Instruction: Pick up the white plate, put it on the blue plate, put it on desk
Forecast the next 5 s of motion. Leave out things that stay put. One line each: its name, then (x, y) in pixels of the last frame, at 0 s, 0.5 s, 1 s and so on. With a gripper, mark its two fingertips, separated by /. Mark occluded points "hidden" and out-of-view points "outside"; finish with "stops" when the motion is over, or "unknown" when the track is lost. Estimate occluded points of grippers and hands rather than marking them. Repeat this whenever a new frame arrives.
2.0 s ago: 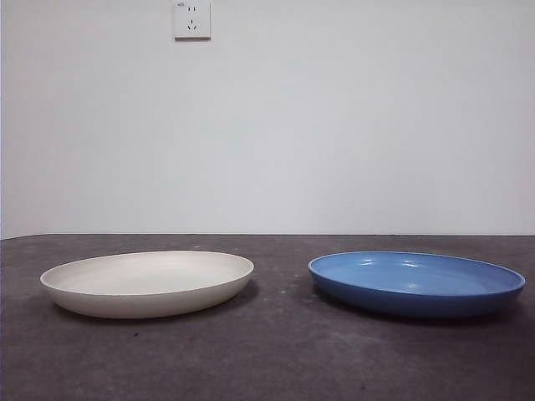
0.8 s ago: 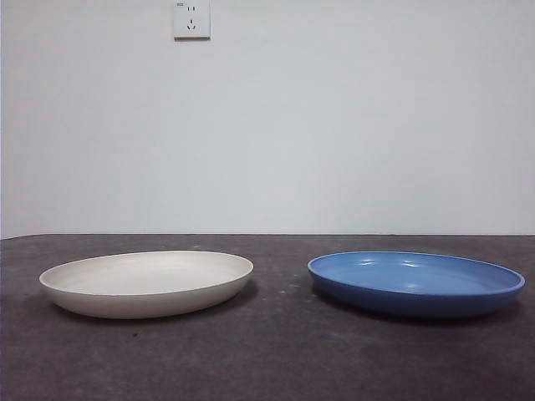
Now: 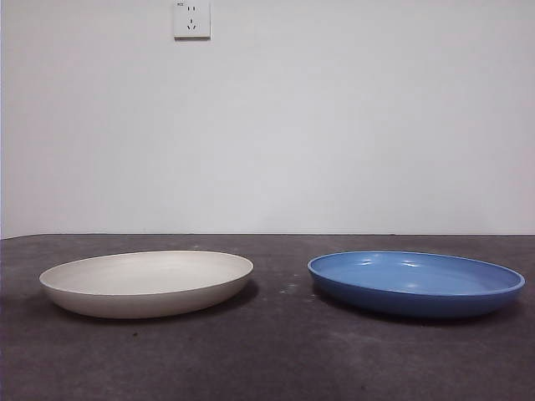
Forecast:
white plate: (146, 284) (146, 284) (146, 284) (146, 284) (146, 284) (146, 284) (146, 284) (147, 284) (156, 283) (177, 219) (242, 134)
left gripper: outside outside outside outside (8, 119)/(81, 98) (26, 231)/(108, 209) (33, 277)/(112, 260) (45, 283)/(95, 277) (56, 276)/(84, 280) (82, 207)/(100, 215) (146, 128)/(164, 133)

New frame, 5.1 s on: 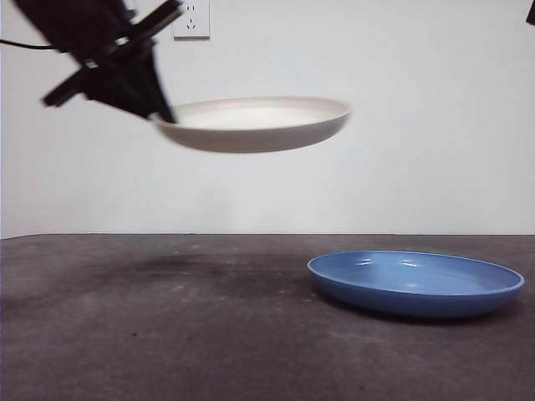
white plate: (252, 124) (347, 163) (400, 238) (411, 263) (411, 268) stops
left gripper: (155, 119)/(174, 124) (248, 163)/(263, 162) (297, 225)/(308, 228) (306, 251)/(330, 246) (281, 205)/(325, 186) (225, 75)/(268, 49) outside outside outside outside outside
right gripper: outside outside outside outside outside outside outside outside outside (494, 143)/(533, 169) (473, 221)/(530, 245)

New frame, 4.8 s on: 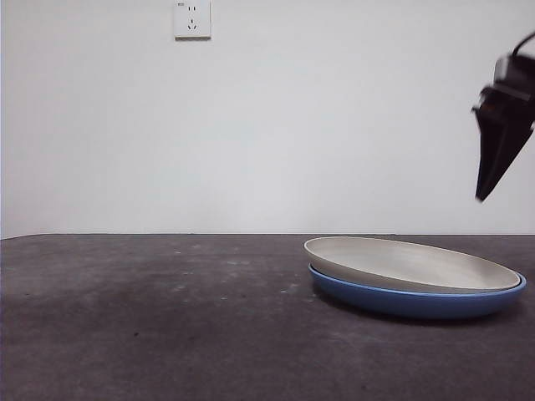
white plate: (411, 268) (411, 268) (411, 268) (410, 267) (401, 214) (346, 176) (275, 191) (247, 239) (256, 262) (258, 267) (257, 267)
blue plate: (417, 287) (417, 287) (417, 287) (416, 283) (406, 229) (349, 192) (279, 208) (251, 256) (259, 279) (262, 284) (262, 285)
right gripper: (479, 200)/(533, 226) (464, 256)/(522, 278) (482, 275)/(512, 279) (489, 272)/(508, 269) (480, 219)/(499, 215) (426, 185)/(446, 182) (361, 202)/(379, 199) (335, 246)/(352, 244) (341, 265)/(359, 266) (335, 259)/(368, 270) (337, 195)/(380, 217)

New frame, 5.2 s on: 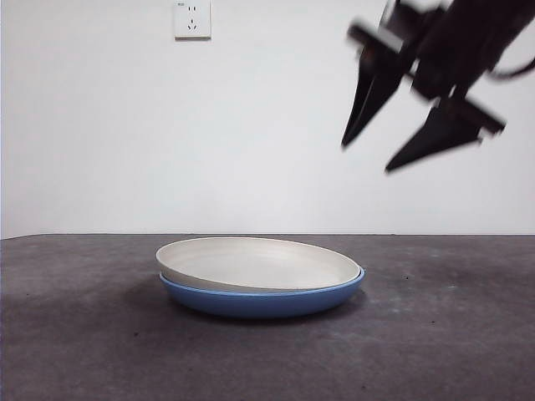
right gripper: (344, 147)/(386, 171) (419, 54)/(465, 95) outside outside outside outside outside outside outside outside outside

